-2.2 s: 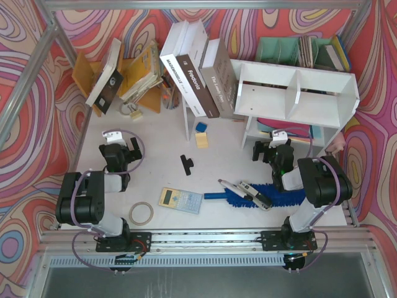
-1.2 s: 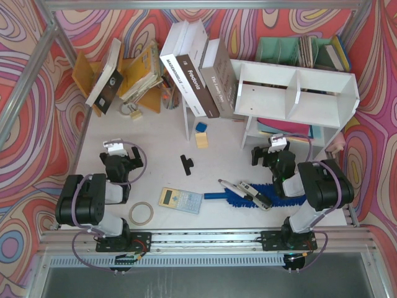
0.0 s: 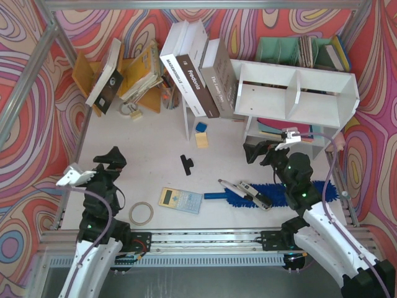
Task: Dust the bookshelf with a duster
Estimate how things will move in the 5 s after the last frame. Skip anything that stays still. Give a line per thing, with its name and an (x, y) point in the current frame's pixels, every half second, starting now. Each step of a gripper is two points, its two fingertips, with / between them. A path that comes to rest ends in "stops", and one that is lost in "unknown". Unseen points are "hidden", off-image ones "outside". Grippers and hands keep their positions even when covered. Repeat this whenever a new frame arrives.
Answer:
robot's left gripper: (102, 162)/(114, 148) (113, 160)/(128, 146) (118, 156)/(138, 144) (116, 165)/(137, 155) (114, 165)/(136, 156) (114, 165)/(136, 156) (114, 165)/(135, 155) (113, 165)/(135, 155) (113, 165)/(135, 155) (110, 165)/(132, 155) (109, 166)/(130, 155)
robot's right gripper: (245, 143)/(265, 140) (232, 151)/(250, 148) (210, 187)/(226, 177) (213, 184)/(225, 176) (218, 186)/(228, 179) (221, 187)/(229, 182) (224, 186)/(230, 182) (224, 181)/(227, 179) (217, 172)/(220, 170) (203, 165)/(205, 162) (195, 166)/(197, 163)

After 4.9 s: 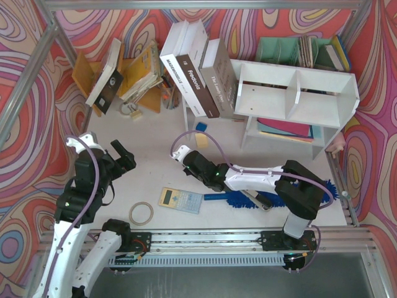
grey and black stapler: (255, 196) (255, 196) (255, 196) (255, 196) (255, 196) (255, 196) (255, 196) (255, 196) (253, 194) (249, 192) (243, 185)
robot's right gripper: (196, 166)/(198, 164) (194, 171)/(197, 166) (194, 168)/(202, 160) (218, 176)/(231, 167) (230, 184)/(246, 176) (235, 186)/(249, 179) (235, 189)/(249, 182) (238, 189)/(247, 184) (241, 186)/(246, 183) (239, 181)/(243, 178) (232, 173)/(237, 169)

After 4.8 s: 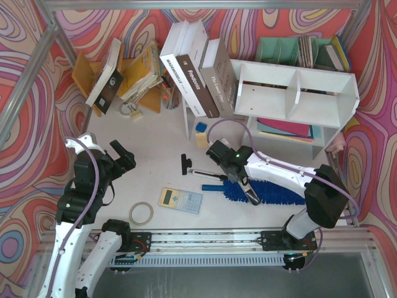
grey and black stapler: (247, 189) (237, 178) hidden hidden hidden hidden (216, 165) stops
robot's right gripper: (236, 176)/(240, 173) (227, 164)/(231, 160) (216, 155)/(219, 151) (207, 156)/(210, 151) (202, 160)/(204, 155) (198, 163)/(202, 153) (193, 158)/(203, 146) (207, 171)/(226, 173) (238, 181)/(253, 193) (256, 177)/(266, 193) (258, 176)/(268, 195)

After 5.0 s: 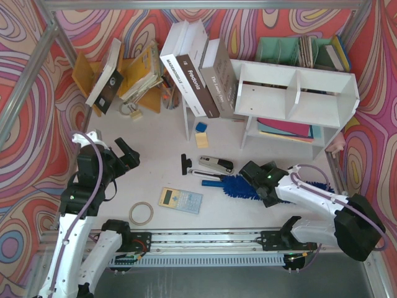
blue duster: (270, 189) (270, 189) (271, 187) (272, 182) (273, 178) (274, 174) (275, 173) (275, 172) (275, 170) (278, 169) (280, 174)
robot's left gripper: (116, 164)/(137, 154) (116, 164)/(137, 154) (116, 164)/(136, 154) (124, 162)/(144, 153) (166, 160)/(187, 164) (195, 174)/(214, 187) (215, 180)/(230, 197) (220, 182)/(231, 195) (229, 191)/(232, 196) (228, 193)/(231, 199) (227, 196)/(230, 202)
robot's right gripper: (258, 176)/(267, 195) (260, 180)/(267, 195) (265, 184)/(268, 191) (268, 181)/(270, 185) (270, 179)/(272, 181) (271, 174)/(272, 177) (272, 173)/(273, 176) (273, 170)/(274, 173) (273, 170)/(274, 172) (274, 165)/(279, 181) (273, 167)/(276, 173)

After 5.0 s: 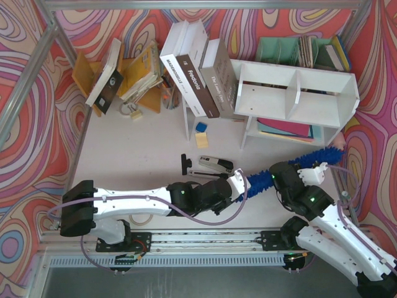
blue duster: (280, 174) (282, 172) (283, 172) (282, 170) (279, 168) (264, 132) (235, 98) (240, 92) (240, 91) (232, 99) (234, 103)
robot's left gripper: (227, 196)/(230, 202) (224, 191)/(232, 203) (228, 198)/(231, 203) (224, 198)/(227, 204) (223, 195)/(226, 201) (212, 180)/(217, 186) (201, 162)/(208, 165) (227, 149)/(235, 150) (234, 153)/(241, 154) (231, 156)/(238, 156) (232, 158)/(239, 158)
robot's right gripper: (273, 168)/(276, 173) (274, 167)/(276, 171) (275, 168)/(276, 171) (278, 155)/(284, 173) (297, 132)/(310, 150) (298, 116)/(318, 126) (291, 116)/(310, 127) (288, 115)/(307, 127) (287, 120)/(306, 132) (281, 134)/(306, 140) (282, 137)/(308, 140)

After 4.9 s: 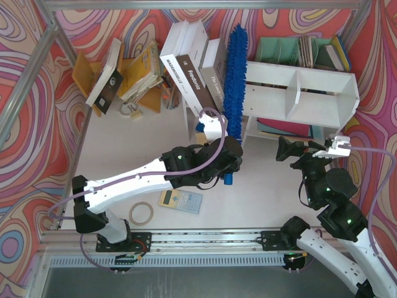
blue duster: (234, 103) (232, 100) (232, 99) (229, 97) (231, 100) (235, 101) (234, 99) (226, 88) (200, 71) (168, 65) (163, 73)
robot's left gripper: (233, 159)/(240, 159) (228, 153)/(234, 152) (232, 159)/(239, 158) (223, 149)/(230, 148) (231, 159)/(238, 159) (231, 155)/(237, 154) (235, 156)/(242, 156) (220, 147)/(227, 147) (203, 135)/(209, 135) (180, 134)/(186, 134) (172, 141)/(178, 140)

